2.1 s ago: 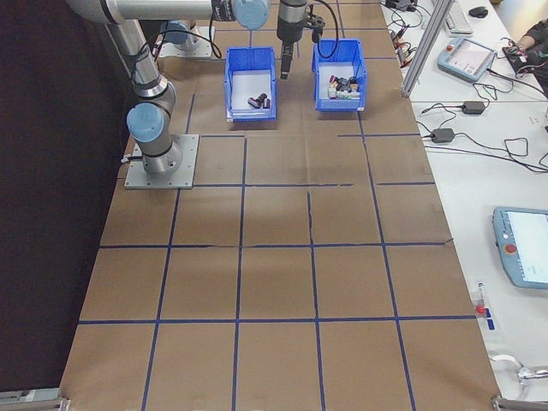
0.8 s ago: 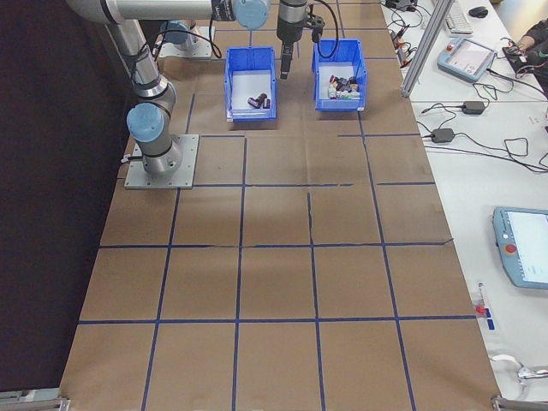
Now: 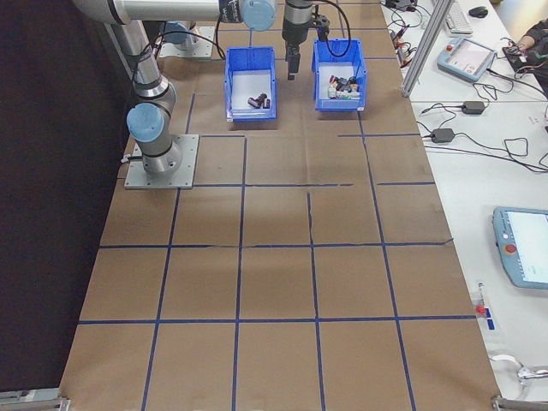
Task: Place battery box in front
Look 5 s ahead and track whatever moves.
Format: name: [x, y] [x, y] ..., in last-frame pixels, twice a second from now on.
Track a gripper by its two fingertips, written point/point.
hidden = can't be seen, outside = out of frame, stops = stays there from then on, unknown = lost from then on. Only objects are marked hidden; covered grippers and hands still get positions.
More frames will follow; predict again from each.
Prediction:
blue bin with dark batteries: [251, 84] [251, 84] [251, 84] [251, 84] [251, 84] [251, 84] [251, 84] [251, 84] [250, 84] [252, 80] [260, 71]
blue bin with colorful buttons: [339, 75] [339, 75] [339, 75] [339, 75] [339, 75] [339, 75] [339, 75] [339, 75] [346, 75] [355, 82] [358, 102]
robot's left gripper: outside outside/[248, 6] [223, 18]/[243, 22] [227, 41]/[247, 43] [224, 54]/[245, 57] [219, 63]/[239, 65] [220, 69]/[238, 70] [223, 75]/[235, 76] [228, 78]/[229, 78] [232, 76]/[232, 76] [243, 62]/[243, 62]
robot's right gripper: [289, 62]/[291, 79] [305, 62]/[317, 78] [317, 50]/[336, 60] [314, 44]/[336, 47] [313, 47]/[334, 47] [310, 57]/[330, 57] [312, 62]/[321, 62] [317, 63]/[318, 63] [325, 61]/[325, 61] [336, 67]/[336, 67] [330, 88]/[330, 88]

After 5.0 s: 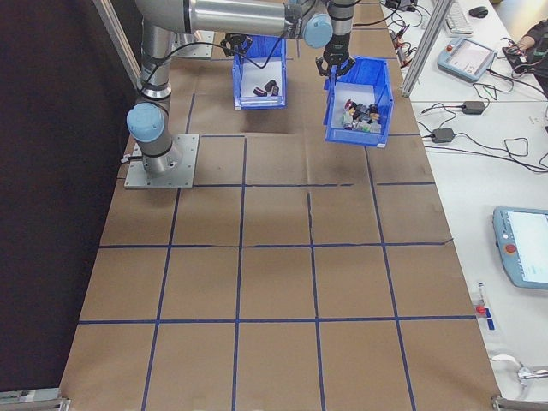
blue bin with dark batteries: [259, 72] [279, 52] [311, 51] [333, 59] [340, 70] [340, 77] [339, 83] stops
blue bin with colorful buttons: [359, 101] [341, 123] [325, 130] [316, 134] [314, 135] [311, 138] [308, 139] [304, 138] [292, 129] [280, 119] [273, 111]
robot's left gripper: [243, 63]/[243, 63] [259, 43]/[259, 43] [289, 40]/[289, 40] [314, 56]/[315, 56] [317, 70]/[318, 70] [316, 72]/[323, 72] [312, 71]/[327, 70] [312, 58]/[328, 56] [305, 29]/[321, 29] [291, 1]/[306, 8] outside
robot's right gripper: [331, 87]/[331, 87] [315, 106]/[315, 106] [295, 116]/[295, 116] [286, 119]/[286, 119] [285, 123]/[285, 123] [285, 126]/[285, 126] [280, 125]/[280, 125] [275, 124]/[275, 124] [265, 120]/[265, 120] [257, 106]/[257, 106] [248, 97]/[248, 97]

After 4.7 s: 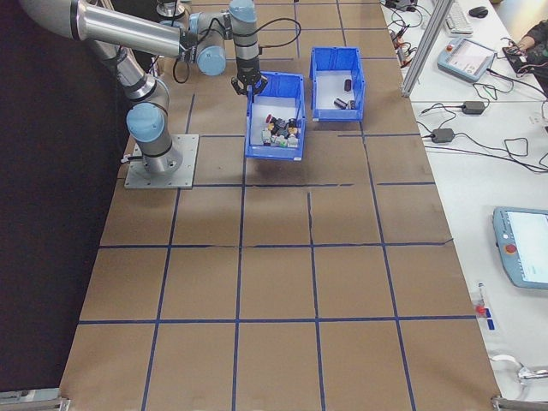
blue bin with colorful buttons: [276, 116] [271, 108] [266, 100] [261, 93] stops
robot's left gripper: outside/[298, 3] outside outside outside stops
robot's right gripper: [253, 103]/[253, 103] [245, 93]/[245, 93] [243, 85]/[243, 85] [238, 82]/[238, 82] [229, 79]/[248, 77] [230, 77]/[251, 75] [240, 68]/[262, 68] [265, 69]/[285, 73] [285, 66]/[298, 78] [299, 63]/[300, 79] [301, 65]/[300, 82]

